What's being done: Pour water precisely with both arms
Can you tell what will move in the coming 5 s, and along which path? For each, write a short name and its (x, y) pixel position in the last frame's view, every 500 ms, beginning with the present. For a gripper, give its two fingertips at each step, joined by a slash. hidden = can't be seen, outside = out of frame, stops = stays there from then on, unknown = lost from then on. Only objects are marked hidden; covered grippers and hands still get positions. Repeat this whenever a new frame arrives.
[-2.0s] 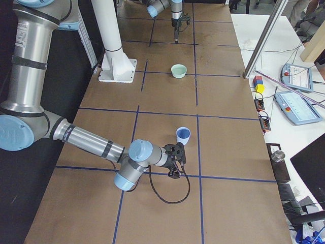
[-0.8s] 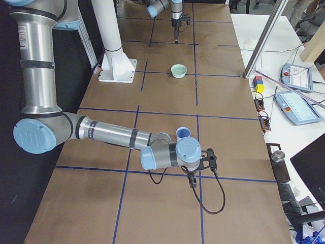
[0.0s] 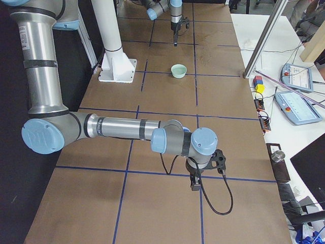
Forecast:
pale green bowl: (179, 71) (179, 71) (179, 71) (179, 71) (179, 71) (179, 69) (183, 64) (185, 48) (185, 35) (184, 26) (184, 26)
robot's left gripper: (176, 41)/(176, 47) (178, 52)/(178, 58) (178, 59)/(180, 65) (175, 63)/(177, 68) (176, 66)/(176, 67) (177, 66)/(177, 66) (181, 58)/(181, 58) (184, 43)/(185, 43) (186, 30)/(186, 30) (184, 22)/(184, 22) (184, 22)/(184, 22)

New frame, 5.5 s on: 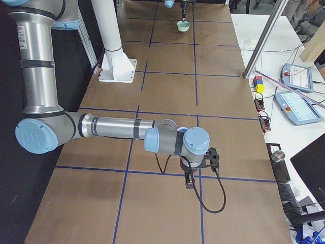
robot's left gripper: (183, 23)/(183, 23) (182, 24)/(182, 24) (181, 25)/(181, 26) (181, 26)/(181, 26) (182, 24)/(181, 26) (185, 20)/(184, 23) (187, 6)/(185, 10) outside/(184, 1) stops

